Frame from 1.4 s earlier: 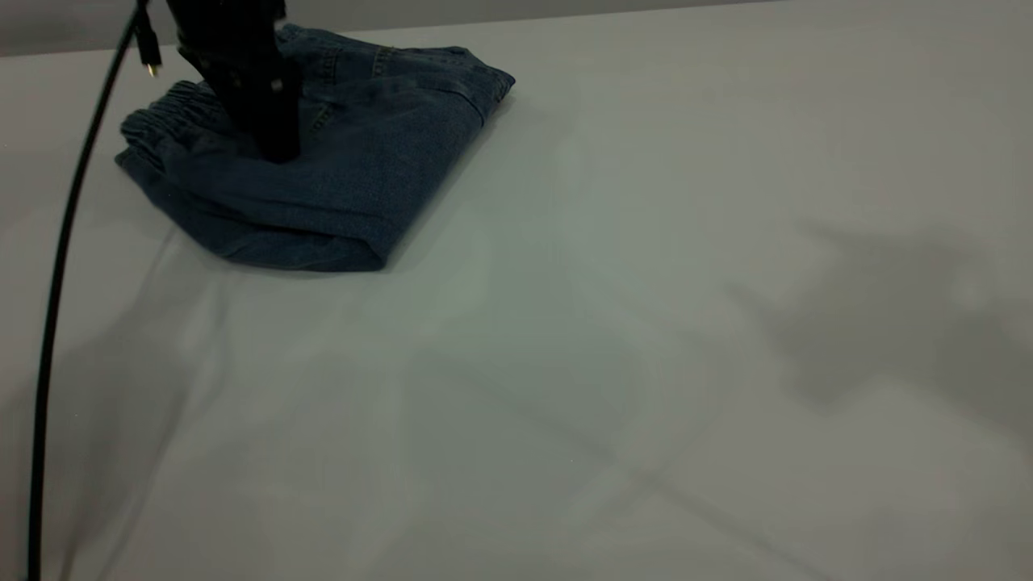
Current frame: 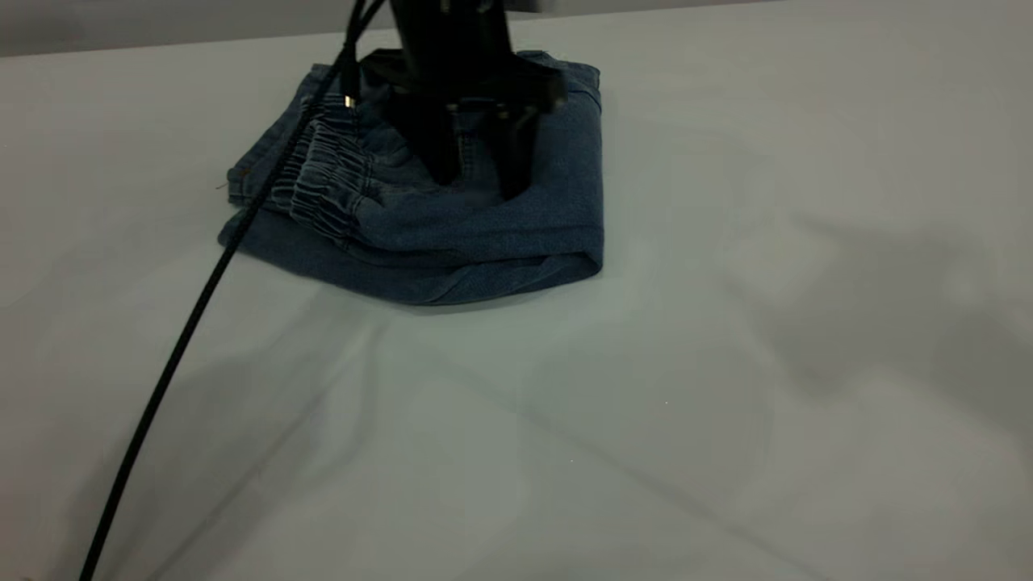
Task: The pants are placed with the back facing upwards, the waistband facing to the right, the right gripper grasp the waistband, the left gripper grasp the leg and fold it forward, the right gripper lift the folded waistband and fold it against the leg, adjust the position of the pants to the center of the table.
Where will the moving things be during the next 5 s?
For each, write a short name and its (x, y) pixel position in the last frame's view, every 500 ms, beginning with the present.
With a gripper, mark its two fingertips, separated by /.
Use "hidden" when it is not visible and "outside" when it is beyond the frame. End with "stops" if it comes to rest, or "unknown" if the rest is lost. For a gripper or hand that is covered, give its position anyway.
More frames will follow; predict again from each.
folded blue denim pants: (433, 182) (433, 182) (433, 182) (433, 182) (434, 184) (437, 196) (450, 222) stops
robot's left gripper: (473, 198)/(528, 207) (480, 175)/(536, 187) (438, 91)/(470, 126) (456, 149)/(467, 189) (475, 158)/(489, 197) (470, 191)/(486, 228) (502, 208)/(530, 235) (547, 203)/(577, 229) outside/(530, 12) outside outside

